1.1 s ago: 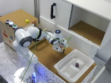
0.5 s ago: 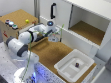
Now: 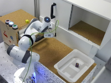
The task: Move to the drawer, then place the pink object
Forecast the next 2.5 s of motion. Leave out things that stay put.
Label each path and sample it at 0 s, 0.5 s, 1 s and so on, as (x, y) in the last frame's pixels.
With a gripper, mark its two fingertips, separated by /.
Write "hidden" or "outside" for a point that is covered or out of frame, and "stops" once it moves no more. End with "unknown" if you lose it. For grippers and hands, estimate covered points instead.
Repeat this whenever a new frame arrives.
pink block: hidden (39, 32) hidden (33, 31) stops
gripper: (45, 30)/(42, 30) (41, 28)/(38, 29) (37, 27)/(35, 29) (35, 29)/(33, 30) (35, 28)/(32, 29) (38, 26)/(33, 28)

